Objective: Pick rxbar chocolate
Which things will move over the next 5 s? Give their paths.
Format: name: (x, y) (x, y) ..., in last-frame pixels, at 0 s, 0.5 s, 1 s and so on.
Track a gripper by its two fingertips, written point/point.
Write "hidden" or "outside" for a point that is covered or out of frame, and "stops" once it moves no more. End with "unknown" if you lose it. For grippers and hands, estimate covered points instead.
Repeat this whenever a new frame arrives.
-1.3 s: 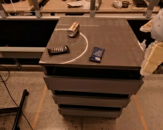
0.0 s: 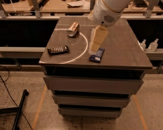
robot gripper: (92, 53)/(91, 44) (85, 51)/(84, 42) (79, 49)/(78, 41) (72, 48)/(72, 41) (67, 51)/(68, 43) (63, 54)/(64, 45) (59, 55)/(60, 46) (59, 54)/(59, 48) stops

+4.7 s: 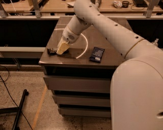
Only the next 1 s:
dark chocolate rxbar: (58, 51) (59, 48) (61, 40)
robot gripper: (59, 54)/(59, 48) (59, 51)/(60, 45) (62, 42)/(62, 37)

